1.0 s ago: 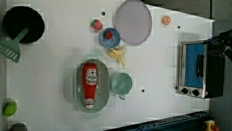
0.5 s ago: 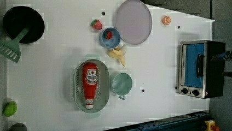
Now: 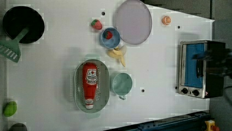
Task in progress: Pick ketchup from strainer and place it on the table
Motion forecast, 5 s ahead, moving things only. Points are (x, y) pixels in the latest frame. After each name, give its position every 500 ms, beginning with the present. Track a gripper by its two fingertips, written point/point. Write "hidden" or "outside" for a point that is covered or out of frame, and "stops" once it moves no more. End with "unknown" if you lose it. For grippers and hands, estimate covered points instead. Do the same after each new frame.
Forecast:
red ketchup bottle: (90, 84) (90, 84) (90, 84) (90, 84) (90, 84) (90, 83) (94, 87) (97, 92) (130, 79) (164, 65) (180, 60)
black robot gripper: (192, 57)/(206, 71) (138, 75)/(146, 82) (96, 85)/(100, 90) (87, 87)/(91, 89) (84, 83)/(88, 84) (83, 74)/(90, 75) (87, 75)/(94, 77) (91, 79)/(98, 81) (126, 65)/(133, 68) (162, 51)/(169, 55) (180, 46)/(187, 50)

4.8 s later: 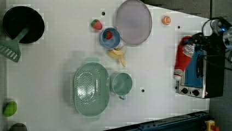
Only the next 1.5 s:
red ketchup bottle: (184, 56) (174, 64) (162, 72) (148, 72)
black robot gripper: (183, 42)/(191, 47) (174, 51)/(181, 56) (162, 60)/(168, 64) (150, 62)/(155, 65)

